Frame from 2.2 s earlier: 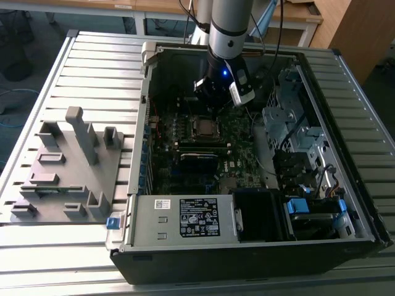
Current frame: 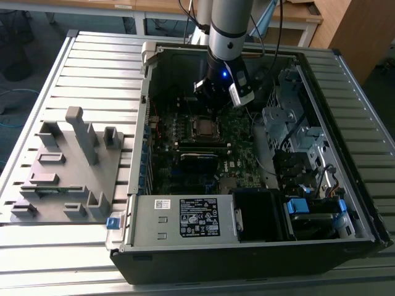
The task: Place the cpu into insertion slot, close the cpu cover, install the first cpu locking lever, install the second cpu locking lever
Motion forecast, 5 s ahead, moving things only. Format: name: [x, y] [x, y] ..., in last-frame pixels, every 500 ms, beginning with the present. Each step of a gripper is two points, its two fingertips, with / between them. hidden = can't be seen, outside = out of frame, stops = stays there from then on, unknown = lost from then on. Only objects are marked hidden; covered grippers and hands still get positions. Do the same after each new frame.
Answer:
metal CPU locking lever: [214, 128] [214, 128] [213, 128] [212, 128] [210, 128] [209, 129] [208, 129] stops
black robot gripper: [212, 120]/[215, 120] [212, 121]/[215, 120] [211, 122]/[214, 121] [209, 122]/[212, 121] [207, 123]/[210, 122] [203, 123]/[206, 123] [201, 124]/[204, 123] [199, 125]/[202, 124] stops

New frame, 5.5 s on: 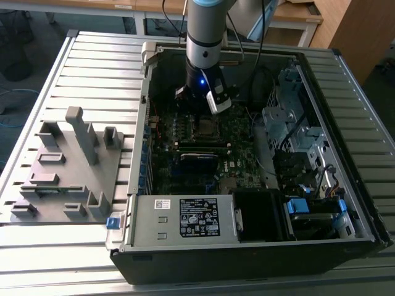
black robot gripper: [195, 126]/[198, 126] [195, 127]/[198, 126] [195, 127]/[198, 127] [195, 128]/[198, 127] [194, 128]/[197, 128] [194, 128]/[197, 128] [194, 126]/[197, 125] [195, 125]/[198, 124] [196, 124]/[199, 123] [199, 124]/[202, 124] [203, 125]/[206, 124]

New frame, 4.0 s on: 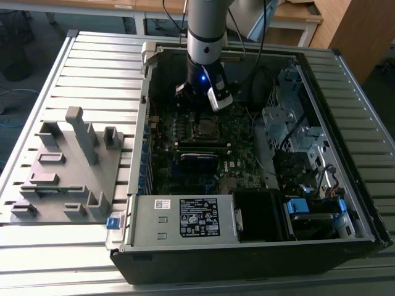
black robot gripper: [196, 124]/[199, 123] [199, 124]/[202, 124] [203, 125]/[206, 124] [204, 125]/[208, 124] [205, 125]/[208, 124] [205, 123]/[208, 122] [206, 120]/[209, 119] [206, 117]/[209, 117] [206, 116]/[209, 115] stops

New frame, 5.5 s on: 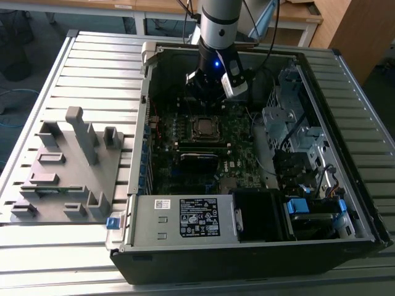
black robot gripper: [206, 113]/[209, 112] [206, 112]/[209, 112] [206, 112]/[209, 112] [206, 112]/[209, 111] [206, 111]/[209, 111] [205, 111]/[208, 110] [205, 110]/[208, 110] [204, 110]/[207, 109] [202, 109]/[205, 109] [199, 109]/[202, 109] [195, 109]/[198, 109]

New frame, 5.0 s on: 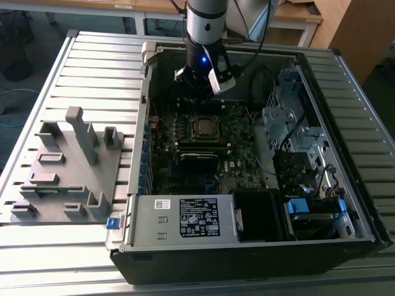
black robot gripper: [195, 109]/[198, 109] [193, 109]/[196, 109] [190, 109]/[193, 109] [190, 109]/[193, 108] [190, 108]/[193, 107] [190, 107]/[193, 107] [189, 107]/[192, 107] stops

